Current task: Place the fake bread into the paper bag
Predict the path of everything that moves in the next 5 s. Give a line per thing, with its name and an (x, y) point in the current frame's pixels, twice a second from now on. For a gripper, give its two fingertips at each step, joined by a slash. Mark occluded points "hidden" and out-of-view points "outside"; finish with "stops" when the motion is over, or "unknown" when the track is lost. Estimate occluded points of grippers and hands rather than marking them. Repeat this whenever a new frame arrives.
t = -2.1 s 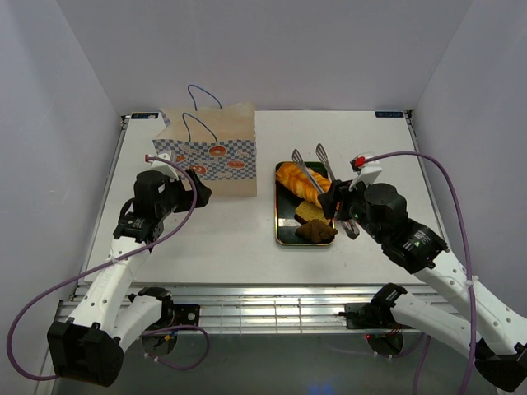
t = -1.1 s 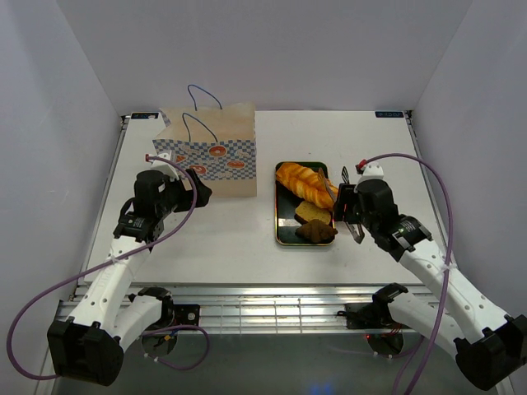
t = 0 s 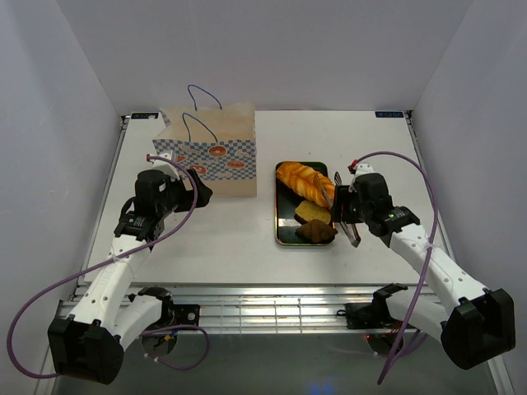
braided golden bread loaf: (304, 184) (302, 185) (300, 178) (302, 159) (294, 135) (267, 113) (237, 104) (221, 99) (210, 98) (211, 117) (209, 151)
metal tongs: (341, 209) (336, 206) (337, 199) (343, 184) (341, 165) (325, 144) (304, 127) (286, 114) (272, 109) (264, 112) (262, 107)
robot's right gripper: (331, 211)/(347, 211) (330, 205)/(339, 204) (330, 205)/(338, 204) (338, 189)/(345, 188) (337, 170)/(345, 168) (321, 149)/(328, 146) (302, 131)/(306, 127) (283, 120)/(287, 116) (270, 115)/(274, 111) (263, 121)/(270, 114) (260, 116)/(268, 108)

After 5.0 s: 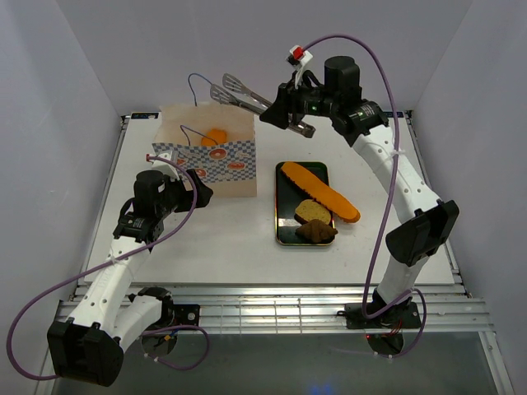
metal tongs: (262, 107) (278, 107) (315, 124) (358, 150) (374, 183) (377, 208) (375, 215) (374, 217) (373, 218) (371, 217) (368, 215)
robot's right gripper: (260, 116)/(268, 108) (272, 118)/(283, 111) (307, 124)/(323, 117) (349, 152)/(368, 151) (375, 186)/(391, 192) (370, 209)/(385, 216) (366, 216)/(381, 223) (364, 219)/(381, 228) (363, 218)/(383, 229) (359, 215)/(381, 225) (352, 215)/(374, 223)

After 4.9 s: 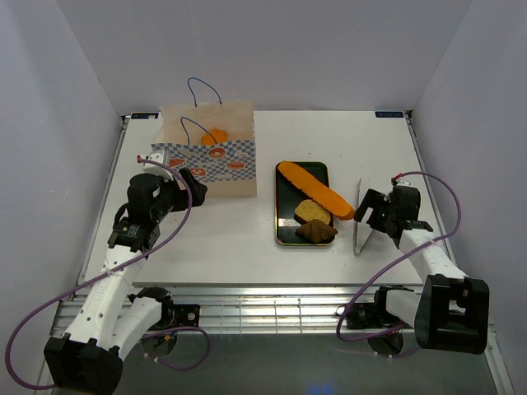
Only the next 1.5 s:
robot's right gripper: (355, 214)/(377, 223) (358, 213)/(382, 223) (363, 195)/(388, 203) (340, 174)/(367, 174)

